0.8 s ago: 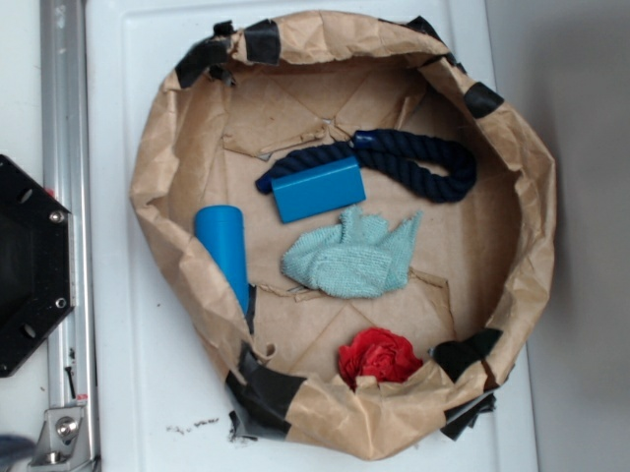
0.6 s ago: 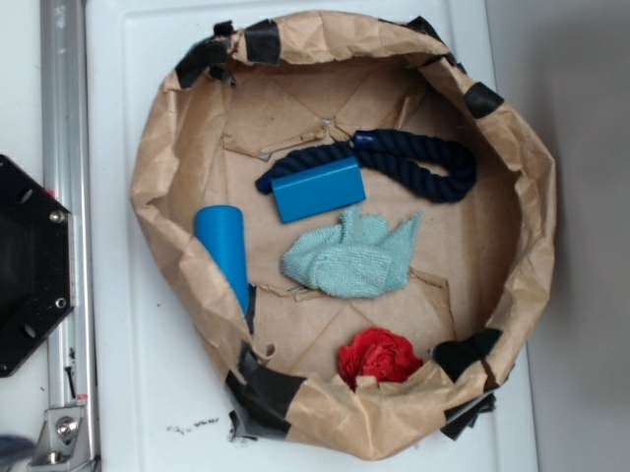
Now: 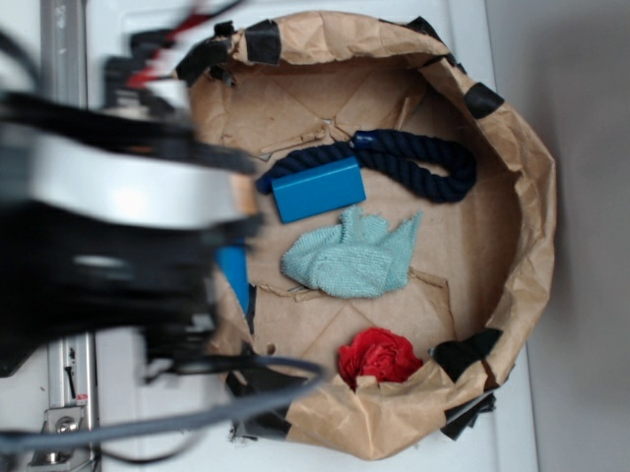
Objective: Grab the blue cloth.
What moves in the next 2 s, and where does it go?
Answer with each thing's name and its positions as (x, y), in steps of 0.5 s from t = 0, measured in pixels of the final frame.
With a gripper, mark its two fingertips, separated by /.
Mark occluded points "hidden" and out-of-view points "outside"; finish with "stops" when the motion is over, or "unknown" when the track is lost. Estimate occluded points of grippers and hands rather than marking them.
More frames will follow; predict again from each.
light blue cloth: (350, 257) (350, 257) hidden hidden (362, 241)
black robot gripper: (182, 152)/(177, 305) (325, 179)/(314, 289) (349, 211)/(333, 300) (358, 252)/(349, 292) (372, 234)/(364, 264)

